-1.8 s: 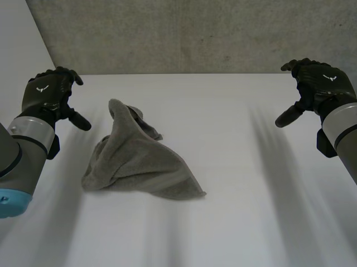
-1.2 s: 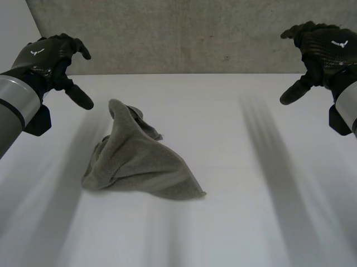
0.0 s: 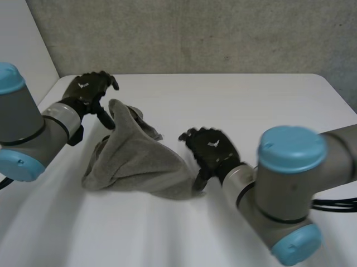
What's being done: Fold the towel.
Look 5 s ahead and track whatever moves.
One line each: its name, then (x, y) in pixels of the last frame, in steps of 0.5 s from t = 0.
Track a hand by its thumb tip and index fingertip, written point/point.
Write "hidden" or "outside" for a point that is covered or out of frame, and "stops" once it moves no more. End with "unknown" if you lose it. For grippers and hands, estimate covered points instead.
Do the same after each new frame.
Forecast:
grey towel: (138, 159) (131, 150) (132, 151) (151, 46) (156, 108) (170, 133) (187, 142) (192, 145) stops
left hand: (112, 127)/(117, 89) (113, 116)/(118, 108) (113, 120)/(118, 112) outside (120, 147)/(124, 137) (115, 148)/(119, 138) (115, 159)/(122, 149) (120, 154)/(122, 144) (121, 151)/(123, 140) (124, 152)/(127, 138) (125, 152)/(127, 139)
right hand: (196, 190)/(180, 139) (185, 164)/(179, 149) (182, 161)/(177, 145) outside (219, 154)/(207, 140) (263, 164)/(253, 151) (287, 169)/(277, 156) (296, 169)/(287, 154) (292, 171)/(284, 157) stops

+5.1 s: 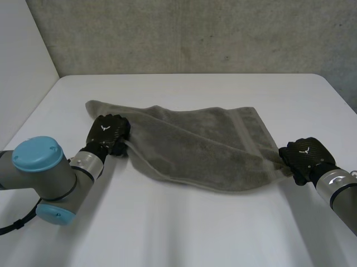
grey towel: (194, 147) (189, 130) (189, 138) (176, 52) (177, 103) (183, 124) (189, 127) (193, 134) (195, 151) (196, 155) (196, 152)
left hand: (125, 152)/(127, 140) (86, 92)/(93, 77) (80, 79)/(89, 66) outside (105, 135)/(109, 123) (98, 136)/(103, 123) (90, 136)/(95, 123) (83, 138)/(89, 125) (77, 141)/(85, 128) (92, 136)/(99, 124) (101, 134)/(112, 109)
right hand: (292, 172)/(283, 158) (318, 105)/(308, 91) (307, 91)/(298, 79) outside (255, 138)/(242, 124) (274, 140)/(263, 126) (297, 142)/(289, 129) (317, 147)/(309, 135) (332, 157)/(320, 143) (318, 150)/(308, 136) (298, 141)/(286, 116)

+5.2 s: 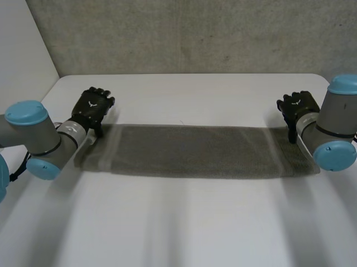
grey towel: (195, 151) (195, 151) (195, 150) (194, 150) (240, 161) (194, 160) stops
left hand: (100, 136)/(113, 102) (89, 141)/(103, 102) (93, 150)/(105, 111) (102, 161)/(110, 121) (103, 165)/(112, 123) (98, 168)/(106, 126) (103, 170)/(113, 128) (119, 173)/(131, 131) (175, 181)/(191, 138) (157, 167)/(161, 124) (143, 170)/(146, 127)
right hand: (292, 141)/(279, 107) (303, 157)/(284, 118) (301, 165)/(285, 136) (297, 171)/(287, 155) (336, 141)/(326, 126) (150, 173)/(144, 159) (193, 165)/(177, 129) (231, 164)/(207, 112) (249, 191)/(228, 143) (254, 185)/(238, 154) (250, 187)/(239, 165)

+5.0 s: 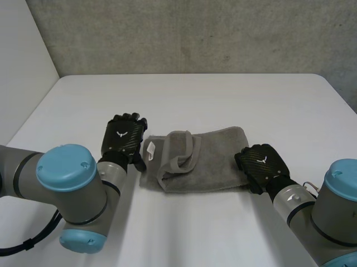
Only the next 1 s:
left hand: (143, 170)/(146, 127) (177, 182)/(191, 138) (152, 164)/(150, 124)

